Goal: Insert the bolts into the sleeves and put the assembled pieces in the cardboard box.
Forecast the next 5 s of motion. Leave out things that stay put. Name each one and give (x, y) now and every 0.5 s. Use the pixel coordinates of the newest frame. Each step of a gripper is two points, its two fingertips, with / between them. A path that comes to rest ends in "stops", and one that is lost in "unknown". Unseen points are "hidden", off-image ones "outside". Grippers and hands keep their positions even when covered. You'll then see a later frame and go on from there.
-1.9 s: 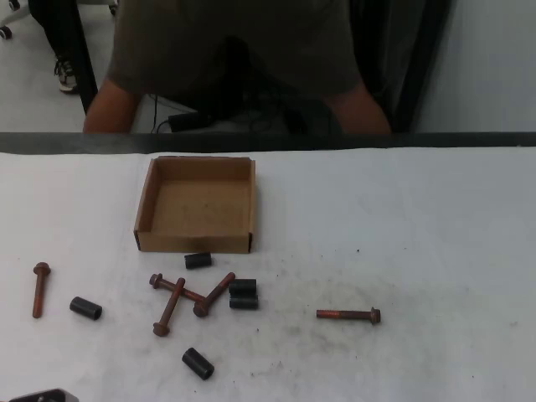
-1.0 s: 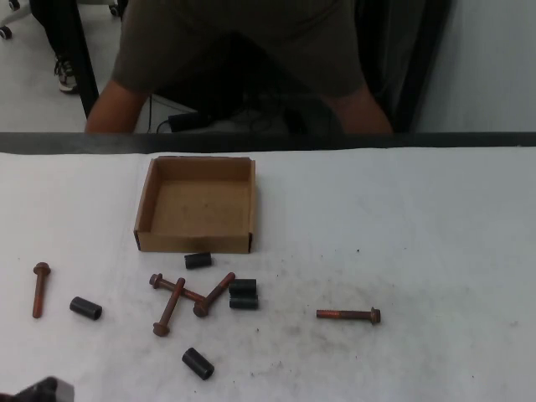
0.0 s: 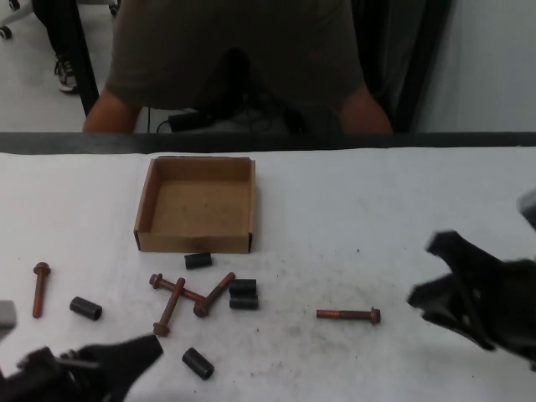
copper-colored bolt: (349, 315) (349, 315) (349, 315) (349, 315) (349, 315) (349, 315) (349, 315) (348, 314) (346, 312) (347, 301) (358, 254)
left gripper: (156, 339)/(160, 348) (132, 314)/(138, 322) (135, 301)/(141, 311) (140, 305)/(146, 315) (142, 307)/(148, 317) (142, 307)/(148, 317) (142, 307)/(148, 317) (142, 307)/(148, 317) (142, 307)/(148, 317) (146, 305)/(151, 315) (161, 292)/(165, 301)
right gripper: (410, 300)/(423, 315) (343, 296)/(357, 312) (335, 299)/(345, 318) (335, 300)/(346, 322) (343, 303)/(354, 327) (344, 310)/(355, 333) (341, 308)/(352, 330) (340, 305)/(348, 325) (339, 304)/(345, 320) (341, 294)/(346, 306) (354, 247)/(361, 259)

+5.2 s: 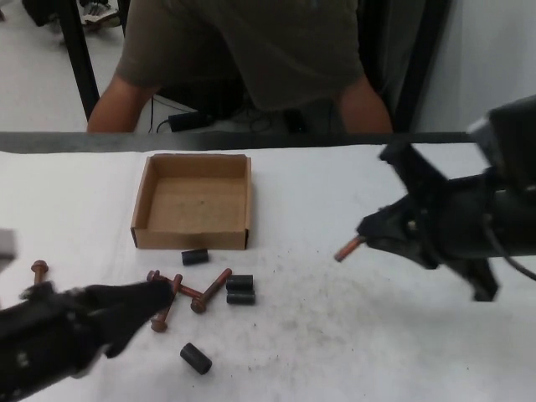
copper-colored bolt: (363, 234) (409, 250) (445, 264) (440, 269) (436, 275) (433, 274) (431, 272) (429, 269) (424, 262) (402, 249) (336, 227)
black sleeve: (196, 358) (196, 358) (196, 358) (196, 358) (196, 358) (197, 357) (200, 355) (204, 352) (211, 344) (206, 333) (199, 320)
left gripper: (167, 286)/(171, 296) (167, 323)/(156, 339) (173, 352)/(152, 375) (196, 349)/(181, 375) (196, 344)/(183, 374) (202, 344)/(188, 372) (209, 346)/(194, 368) (214, 344)/(200, 364) (221, 339)/(210, 357) (216, 333)/(213, 350) (206, 325)/(208, 345)
right gripper: (359, 229)/(367, 240) (406, 240)/(408, 253) (442, 250)/(440, 264) (437, 255)/(435, 269) (433, 259)/(431, 274) (430, 258)/(428, 273) (428, 256)/(426, 271) (426, 252)/(425, 267) (422, 245)/(421, 260) (400, 232)/(398, 247) (336, 211)/(333, 226)

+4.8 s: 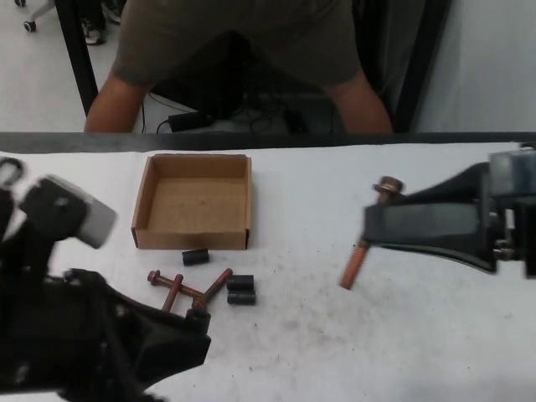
copper-colored bolt: (369, 232) (286, 219) (236, 213) (239, 226) (238, 240) (223, 262) (219, 268) (218, 264) (218, 271) (219, 289) (217, 288)
black sleeve: (197, 326) (203, 312) (209, 302) (214, 297) (217, 305) (218, 326) (218, 331) (218, 326) (219, 327) (220, 329) (220, 317)
left gripper: (204, 330)/(205, 349) (210, 317)/(213, 338) (216, 308)/(220, 329) (221, 303)/(226, 323) (225, 311)/(229, 331) (226, 332)/(230, 352) (226, 337)/(231, 357) (227, 331)/(232, 352) (228, 332)/(233, 352) (229, 334)/(234, 355) (232, 321)/(237, 342)
right gripper: (369, 216)/(367, 231) (285, 203)/(282, 217) (234, 198)/(230, 211) (234, 211)/(231, 225) (233, 227)/(231, 242) (215, 250)/(214, 266) (209, 256)/(209, 273) (207, 252)/(207, 268) (208, 262)/(208, 280) (206, 283)/(206, 299) (191, 278)/(190, 296)

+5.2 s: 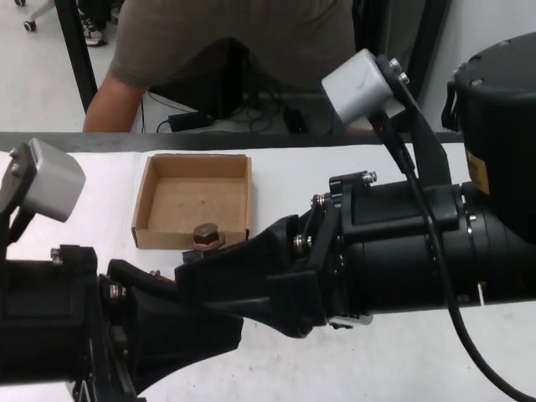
copper-colored bolt: (215, 283) (221, 294) (223, 256) (193, 196) (181, 134) (186, 181) (196, 205) (211, 210) stops
black sleeve: (220, 308) (217, 279) (219, 245) (189, 183) (179, 125) (184, 172) (196, 198) (212, 204) stops
left gripper: (234, 312)/(240, 332) (228, 281)/(234, 300) (229, 247)/(235, 265) (199, 183)/(201, 194) (186, 120)/(186, 132) (190, 166)/(189, 178) (197, 186)/(190, 198) (195, 169)/(189, 182) (156, 151)/(159, 165) (105, 183)/(104, 198) (56, 232)/(57, 248)
right gripper: (181, 270)/(179, 289) (218, 281)/(204, 310) (244, 291)/(216, 330) (380, 291)/(360, 324) (421, 274)/(420, 292) (421, 260)/(419, 279) (412, 259)/(410, 278) (415, 264)/(413, 282) (421, 275)/(419, 293) (399, 277)/(396, 296) (340, 275)/(331, 295)

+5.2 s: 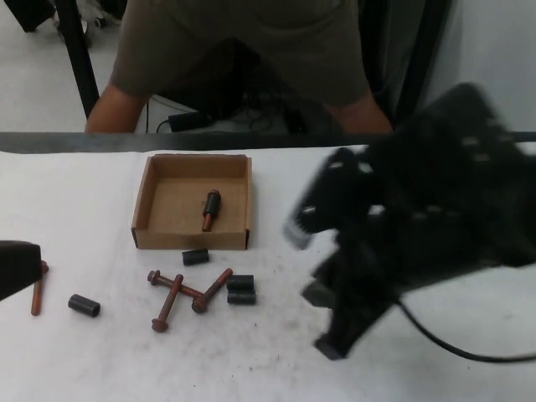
black sleeve: (241, 297) (241, 297) (241, 297) (241, 297) (241, 297) (241, 295) (241, 296) (241, 301) (241, 305) (239, 308) (219, 299)
left gripper: (37, 251)/(39, 268) (36, 255)/(39, 272) (36, 255)/(39, 273) (36, 255)/(39, 273) (36, 255)/(39, 273) (36, 255)/(39, 273) (36, 255)/(39, 273) (36, 255)/(39, 273) (36, 260)/(39, 278) (37, 272)/(39, 290) outside
right gripper: (317, 275)/(306, 295) (247, 264)/(246, 284) (234, 291)/(238, 313) (234, 293)/(239, 314) (237, 291)/(242, 312) (241, 288)/(245, 308) (242, 288)/(246, 307) (243, 293)/(246, 313) (242, 298)/(245, 318) (237, 302)/(240, 321) (217, 292)/(221, 312)

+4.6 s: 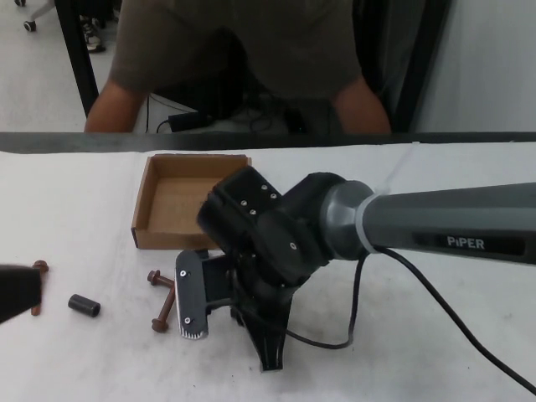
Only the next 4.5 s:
black sleeve: (239, 309) (214, 296) (285, 297) (391, 322) (421, 332) (426, 328) (433, 319) (435, 316) (439, 312) (441, 309)
copper-colored bolt: (38, 286) (38, 286) (38, 286) (38, 286) (38, 286) (38, 286) (38, 286) (39, 286) (43, 286) (51, 298)
left gripper: (37, 275)/(39, 292) outside outside (72, 291)/(30, 292) (57, 284)/(20, 285) (50, 281)/(16, 282) (53, 284)/(20, 283) (56, 290)/(25, 288) (55, 291)/(33, 290) (60, 299)/(43, 297)
right gripper: (236, 302)/(240, 322) (213, 289)/(217, 309) (292, 291)/(285, 315) (397, 315)/(388, 341) (427, 325)/(416, 352) (432, 321)/(421, 348) (439, 312)/(426, 338) (441, 308)/(429, 334) (444, 304)/(432, 330) (446, 301)/(434, 327)

